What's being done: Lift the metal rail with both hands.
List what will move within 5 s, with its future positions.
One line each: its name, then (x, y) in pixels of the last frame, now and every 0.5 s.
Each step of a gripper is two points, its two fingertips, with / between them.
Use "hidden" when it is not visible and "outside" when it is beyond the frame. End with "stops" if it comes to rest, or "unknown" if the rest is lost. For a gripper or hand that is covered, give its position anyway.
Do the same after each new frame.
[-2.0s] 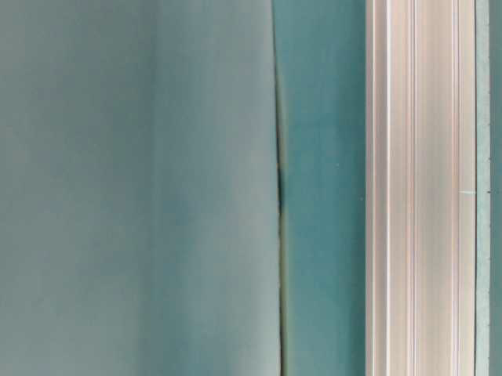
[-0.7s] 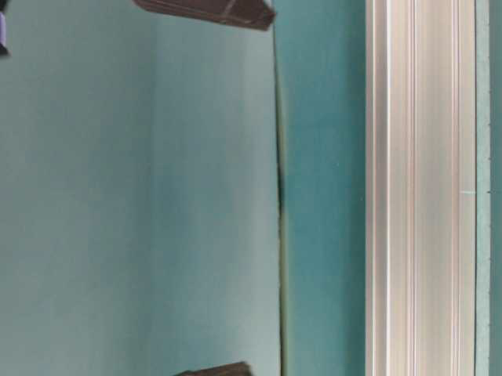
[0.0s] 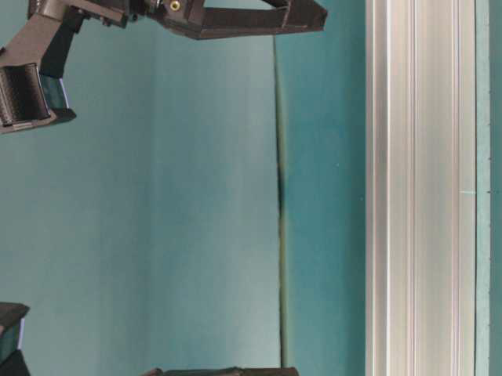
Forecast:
silver metal rail: (420, 192) (420, 192) (420, 192) (420, 192) (420, 192) (420, 192) (420, 192) (392, 191) (307, 195) (197, 200) (78, 197)
left gripper: (302, 374)/(296, 374) (314, 371)/(307, 371) (331, 363)/(318, 374) (430, 366)/(384, 345) (477, 366)/(416, 337) (469, 361)/(427, 341) (466, 361)/(439, 345) (431, 364)/(408, 347) (337, 372)/(320, 358) (228, 374)/(217, 368) (108, 374)/(104, 372)
right gripper: (326, 13)/(323, 22) (341, 12)/(323, 25) (378, 22)/(334, 47) (438, 8)/(388, 35) (466, 5)/(408, 37) (473, 2)/(423, 30) (464, 3)/(438, 22) (431, 1)/(407, 20) (347, 0)/(327, 18) (232, 0)/(220, 16) (113, 0)/(107, 6)

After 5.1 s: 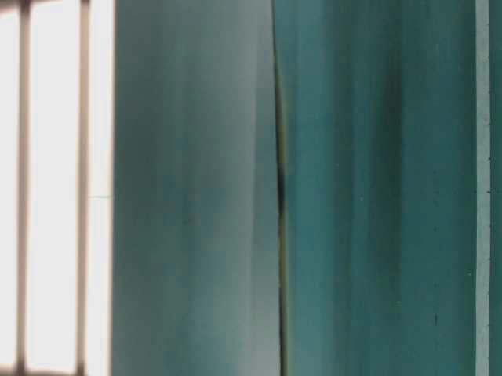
silver metal rail: (52, 196) hidden hidden hidden hidden (54, 190) (204, 191) (279, 191) (336, 192) (379, 192) (399, 192)
left gripper: (82, 374)/(78, 372) outside outside outside outside (80, 371)/(80, 356) (231, 362)/(222, 345) (314, 360)/(298, 342) (378, 360)/(357, 340) (424, 359)/(400, 339) (443, 358)/(418, 339)
right gripper: (88, 0)/(83, 3) outside outside outside outside outside (275, 7)/(262, 25) (316, 8)/(300, 27) (368, 10)/(348, 29) (410, 11)/(387, 30) (435, 10)/(411, 29)

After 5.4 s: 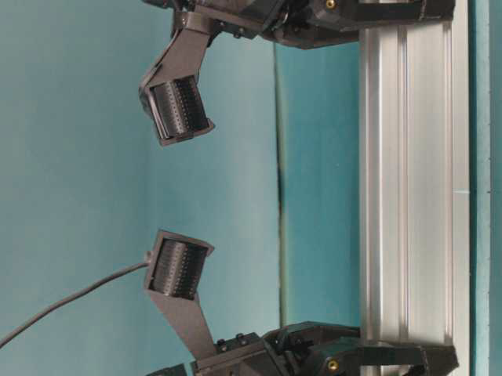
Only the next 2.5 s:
left gripper: (457, 357)/(431, 339) (463, 358)/(437, 341) (464, 356)/(437, 340) (371, 354)/(352, 334) (278, 351)/(266, 329) (187, 349)/(182, 324)
right gripper: (454, 9)/(429, 28) (461, 11)/(435, 29) (462, 12)/(435, 29) (372, 13)/(352, 32) (282, 13)/(269, 36) (193, 14)/(187, 39)

